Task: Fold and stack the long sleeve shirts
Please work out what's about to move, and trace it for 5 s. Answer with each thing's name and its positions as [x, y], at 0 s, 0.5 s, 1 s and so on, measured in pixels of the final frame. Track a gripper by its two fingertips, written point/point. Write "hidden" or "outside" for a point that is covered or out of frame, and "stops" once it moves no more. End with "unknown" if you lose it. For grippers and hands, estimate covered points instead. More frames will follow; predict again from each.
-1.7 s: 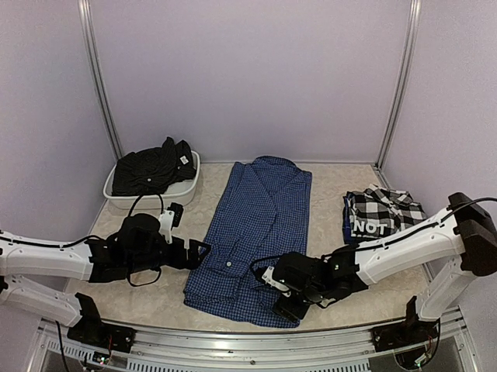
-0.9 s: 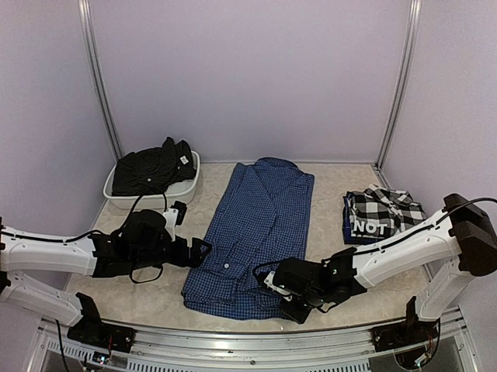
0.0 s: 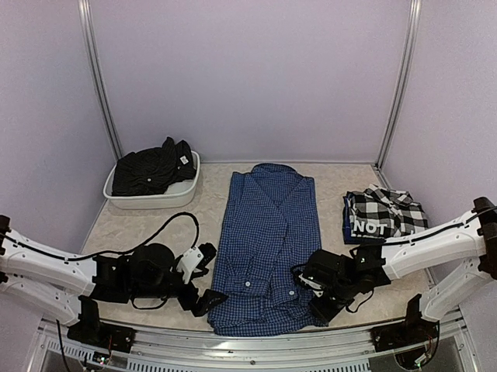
blue checked shirt: [269, 250] [271, 251] [271, 251] [271, 255] [272, 259] [271, 246] [273, 236] [273, 228] [271, 227] [270, 225] [271, 221]
robot's left gripper: [208, 272]/[227, 298] [220, 301]/[231, 333] [230, 312]/[235, 325] [234, 326]/[235, 327] [235, 326]/[235, 327] [232, 257]/[232, 258] [242, 237]/[242, 237] [237, 236]/[237, 236] [236, 232]/[236, 232] [235, 233]/[235, 233] [233, 230]/[233, 229]
robot's right gripper: [315, 315]/[315, 315] [318, 314]/[318, 314] [319, 314]/[319, 314] [320, 316]/[320, 316] [322, 326]/[322, 326] [315, 265]/[315, 265] [312, 243]/[312, 243] [303, 229]/[310, 228] [305, 238]/[316, 237] [309, 234]/[310, 234] [310, 220]/[310, 220]

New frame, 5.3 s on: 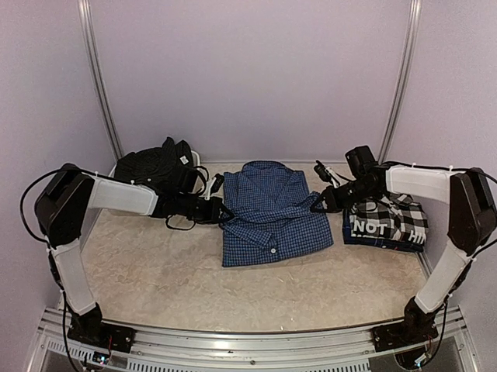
robot's left gripper: [232, 217]/[232, 217] [231, 213]/[231, 213] [224, 211]/[232, 210] [214, 196]/[229, 192] [194, 192]/[209, 189] [183, 195]/[199, 192] [182, 197]/[199, 194] [178, 201]/[196, 197] [204, 219]/[220, 223] [240, 229]/[255, 233] [240, 245]/[255, 247]
robot's right gripper: [312, 209]/[312, 209] [308, 211]/[309, 211] [306, 209]/[315, 209] [310, 197]/[324, 196] [258, 230]/[271, 223] [227, 242]/[239, 234] [227, 236]/[240, 229] [243, 207]/[258, 201] [277, 227]/[294, 220] [287, 231]/[303, 226] [290, 245]/[305, 241]

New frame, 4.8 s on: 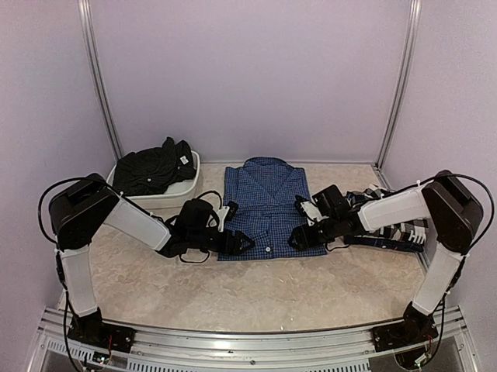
blue checked shirt: [268, 212] [270, 220] [272, 228] [274, 235] [274, 235] [276, 243] [282, 260] [285, 265] [287, 265] [288, 264] [291, 267]
robot's left gripper: [239, 243]/[254, 245] [233, 257]/[249, 262] [218, 257]/[242, 271] [192, 228]/[221, 237] [189, 227]/[216, 234] [194, 231]/[218, 246] [225, 281]/[236, 317] [236, 299]/[241, 332] [243, 310]/[244, 316] [243, 309]/[243, 310] [243, 307]/[243, 308]
robot's right gripper: [289, 244]/[304, 239] [290, 263]/[306, 258] [296, 288]/[313, 278] [291, 295]/[309, 281] [287, 296]/[296, 286] [293, 298]/[293, 298] [307, 319]/[307, 319] [312, 322]/[312, 322] [315, 322]/[315, 322] [308, 324]/[321, 311] [302, 337]/[317, 317]

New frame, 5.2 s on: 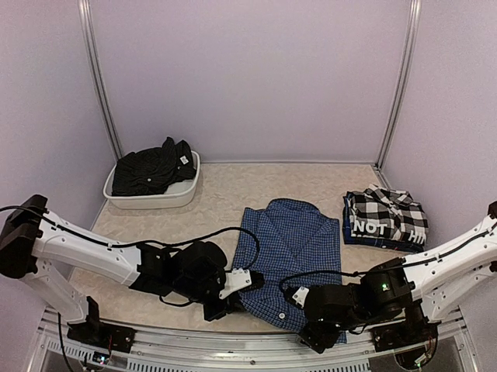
blue checked shirt: [292, 268] [292, 268] [291, 269] [287, 277] [284, 274] [286, 266] [287, 261] [286, 260] [283, 260] [279, 262] [263, 275]
robot's left gripper: [244, 308]/[245, 309] [244, 309]/[244, 310] [243, 307]/[243, 308] [231, 324]/[231, 325] [239, 282]/[239, 283] [252, 240]/[252, 241] [258, 232]/[259, 233] [258, 233]/[259, 233] [256, 236]/[256, 236] [231, 250]/[232, 251] [202, 264]/[203, 264]
robot's right gripper: [299, 342]/[315, 320] [307, 336]/[325, 316] [314, 331]/[318, 326] [310, 342]/[310, 342] [310, 319]/[310, 319] [318, 271]/[321, 271] [320, 260]/[332, 257] [320, 265]/[335, 262] [316, 269]/[321, 268] [304, 285]/[304, 285] [287, 313]/[287, 313]

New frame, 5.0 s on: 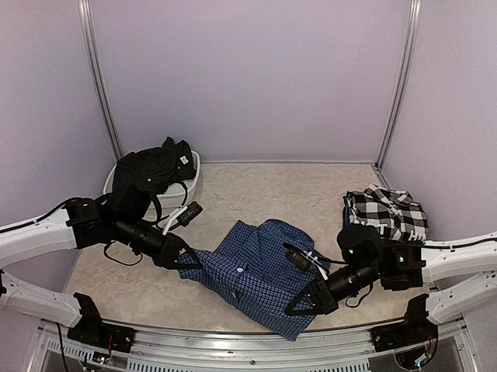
blue checked shirt: [262, 275] [259, 270] [268, 260] [269, 259] [269, 258] stops
robot's left gripper: [202, 264]/[202, 264] [214, 244]/[215, 244] [243, 222]/[246, 221] [236, 218]/[246, 214] [215, 199]/[228, 196] [244, 203]/[254, 203] [240, 238]/[251, 239] [232, 239]/[244, 240] [230, 224]/[245, 227] [231, 256]/[246, 263] [229, 259]/[245, 266]
robot's right gripper: [287, 313]/[287, 313] [299, 271]/[299, 271] [312, 248]/[314, 249] [310, 247]/[319, 249] [314, 232]/[325, 232] [298, 244]/[309, 243] [295, 256]/[307, 254] [291, 240]/[310, 233] [275, 228]/[294, 220] [274, 232]/[288, 224] [273, 233]/[286, 227]

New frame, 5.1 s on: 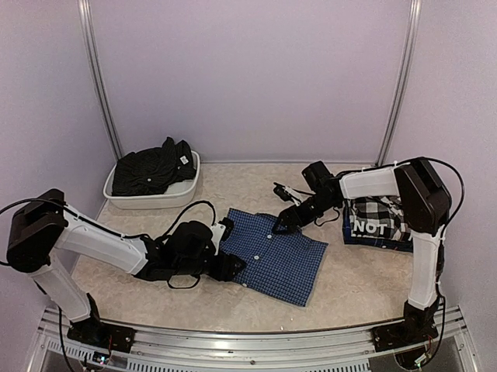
blue checked shirt: [266, 257] [266, 257] [266, 257] [266, 257] [266, 257] [264, 259] [260, 264] [264, 261] [282, 248] [332, 204] [315, 231]
robot's left gripper: [229, 258]/[245, 265] [227, 252]/[245, 259] [224, 260]/[242, 267] [226, 266]/[243, 273] [226, 266]/[244, 274] [223, 267]/[242, 275] [222, 268]/[240, 276] [222, 269]/[240, 277] [205, 242]/[228, 248] [177, 223]/[201, 224] [161, 224]/[185, 223]
robot's right gripper: [274, 231]/[287, 225] [278, 220]/[291, 216] [275, 228]/[285, 228] [276, 226]/[288, 225] [276, 224]/[287, 224] [267, 237]/[274, 235] [266, 245]/[271, 244] [261, 256]/[264, 255] [287, 229]/[287, 229] [326, 171]/[327, 171] [295, 210]/[296, 209]

